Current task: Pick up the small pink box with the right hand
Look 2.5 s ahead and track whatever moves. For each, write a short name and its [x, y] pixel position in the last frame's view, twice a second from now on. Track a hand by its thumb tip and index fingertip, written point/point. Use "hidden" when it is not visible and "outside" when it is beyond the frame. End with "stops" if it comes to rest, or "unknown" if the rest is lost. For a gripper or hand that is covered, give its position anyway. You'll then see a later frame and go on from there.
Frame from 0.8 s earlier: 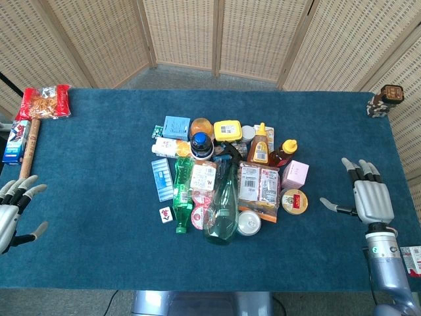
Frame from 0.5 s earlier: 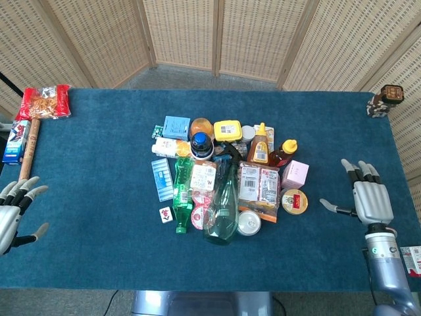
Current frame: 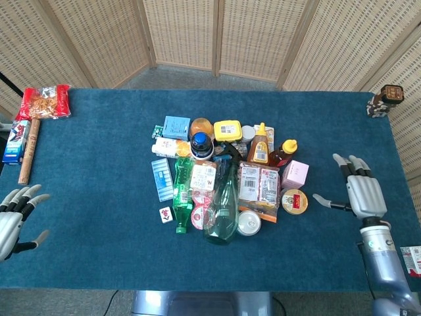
small pink box: [295, 175] [295, 175] [295, 175] [298, 177] [303, 177] [312, 167]
round yellow tin with red label: [294, 201] [294, 201] [294, 201] [293, 214] [294, 223] [297, 223]
left robot hand: [47, 231]/[49, 196] [43, 236]/[45, 201] [43, 236]/[44, 202] [40, 237]/[41, 203] [39, 237]/[40, 203] [43, 235]/[45, 201]
right robot hand: [314, 196]/[334, 155] [291, 190]/[305, 149] [283, 190]/[296, 152] [293, 190]/[298, 157] [304, 187]/[302, 159] [313, 178]/[312, 147]

